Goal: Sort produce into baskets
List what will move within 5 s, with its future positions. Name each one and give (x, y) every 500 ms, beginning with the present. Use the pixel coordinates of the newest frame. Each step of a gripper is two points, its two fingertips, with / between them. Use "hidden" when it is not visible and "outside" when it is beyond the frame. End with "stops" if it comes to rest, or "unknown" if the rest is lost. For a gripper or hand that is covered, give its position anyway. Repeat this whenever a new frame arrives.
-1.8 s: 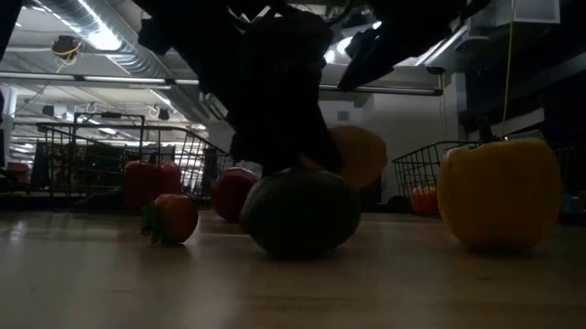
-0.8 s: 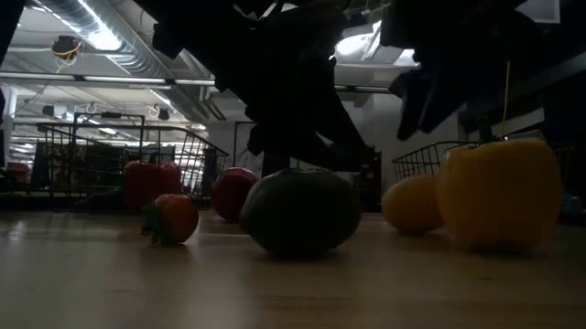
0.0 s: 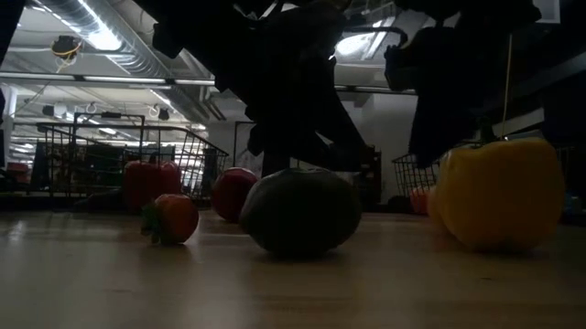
yellow-orange mango: (462, 206) (445, 207) (440, 207) (435, 207) (432, 207) (420, 206) (411, 206) (409, 206) (408, 206) (413, 206) (419, 206)
robot's right gripper: (411, 152)/(419, 169) (441, 157)/(414, 164) (452, 169)/(412, 165) (454, 189)/(413, 182) (449, 210)/(410, 200) (435, 208)/(401, 197) (419, 205)/(391, 192) (418, 205)/(389, 191) (419, 204)/(389, 191) (433, 210)/(389, 195) (439, 208)/(392, 197)

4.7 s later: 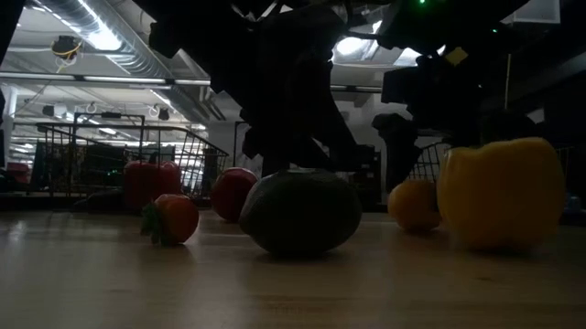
yellow-orange mango: (418, 206) (419, 206) (421, 206) (421, 206) (418, 202) (411, 163) (416, 142) (431, 147) (446, 152) (452, 156) (451, 159)
robot's right gripper: (436, 211)/(388, 195) (438, 208)/(392, 197) (437, 212)/(391, 201) (432, 211)/(388, 199) (423, 209)/(393, 201) (404, 167)/(381, 159) (420, 117)/(398, 108) (437, 105)/(428, 98) (444, 140)/(442, 137) (451, 171)/(457, 165) (452, 184)/(459, 177)

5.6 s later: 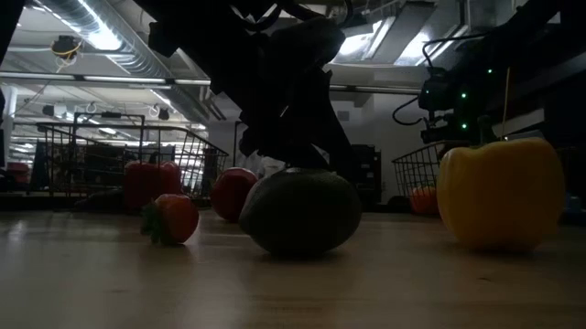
yellow-orange mango: (451, 163) (449, 163) (442, 185) (438, 196) stops
robot's left gripper: (330, 173)/(350, 160) (330, 173)/(350, 160) (330, 173)/(350, 160) (330, 173)/(350, 160) (333, 170)/(349, 162) (356, 146)/(372, 136) (345, 163)/(358, 157) (342, 178)/(350, 177) (331, 208)/(337, 214) stops
robot's right gripper: (455, 191)/(461, 184) (452, 190)/(460, 182) (445, 190)/(457, 181) (445, 190)/(457, 181) (440, 167)/(454, 159) (415, 133)/(424, 142) (410, 120)/(415, 135) stops

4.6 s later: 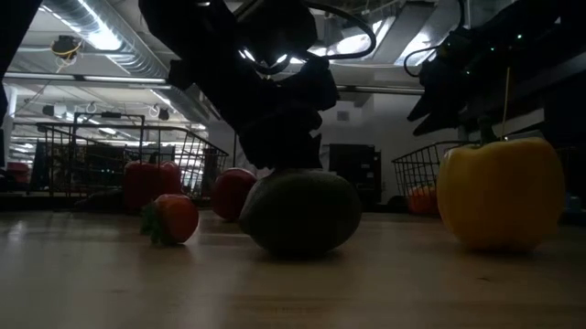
pale onion: hidden hidden hidden (322, 121) (237, 97) (161, 123) (109, 145) (87, 154) (103, 160) (108, 164) (96, 173)
robot's left gripper: (329, 209)/(336, 214) (330, 210)/(335, 214) (348, 191)/(357, 191) (334, 110)/(341, 104) (243, 95)/(248, 94) (168, 129)/(172, 133) (107, 150)/(112, 153) (94, 157)/(97, 160) (124, 164)/(129, 167) (118, 167)/(123, 171) (99, 174)/(101, 181)

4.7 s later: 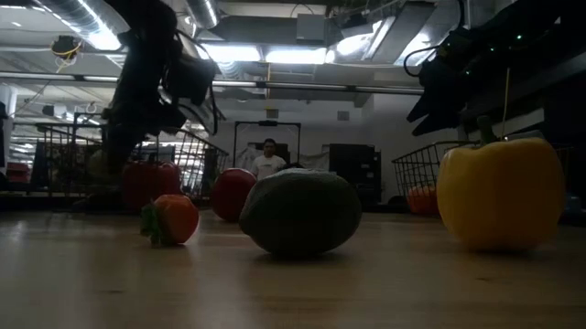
pale onion: (104, 165) (90, 178) (76, 190) stops
robot's left gripper: (109, 170)/(113, 174) (99, 174)/(101, 181) (101, 173)/(104, 179) (153, 142)/(160, 143) (178, 128)/(187, 126) (233, 111)/(242, 100) (277, 63)/(283, 37) (269, 36)/outside (258, 15)/outside (260, 24)/outside (244, 51)/(229, 10)
robot's right gripper: (409, 121)/(415, 136) (410, 122)/(415, 136) (410, 123)/(416, 137) (411, 124)/(417, 138) (412, 124)/(418, 139) (411, 115)/(413, 133) (407, 96)/(398, 119) (433, 57)/(404, 96) outside/(435, 55) outside/(382, 6) outside

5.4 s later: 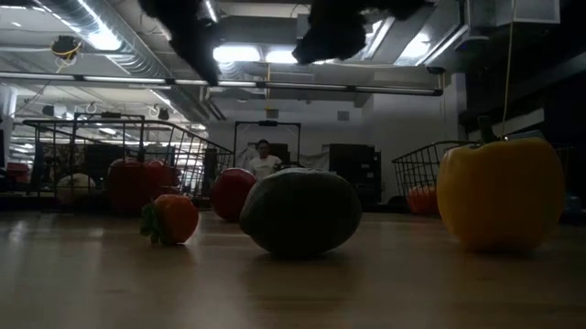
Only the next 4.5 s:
dark green avocado: (300, 213) (300, 213) (300, 213) (301, 213) (301, 213) (319, 163) (373, 65) (398, 92) (429, 144) (441, 180)
robot's left gripper: (214, 84)/(199, 58) (153, 107)/(130, 91) (155, 107)/(132, 91) (162, 105)/(139, 88) (166, 104)/(143, 87) (168, 103)/(147, 86) (176, 103)/(157, 88) (215, 89)/(202, 69) (245, 72)/(232, 49) (246, 72)/(234, 51)
robot's right gripper: outside/(296, 54) (319, 113)/(283, 139) (320, 172)/(286, 178) (326, 221)/(287, 216) (324, 220)/(288, 217) (341, 169)/(310, 177) (383, 72)/(366, 76) (404, 98)/(402, 95) (439, 152)/(442, 150) (447, 189)/(452, 186)

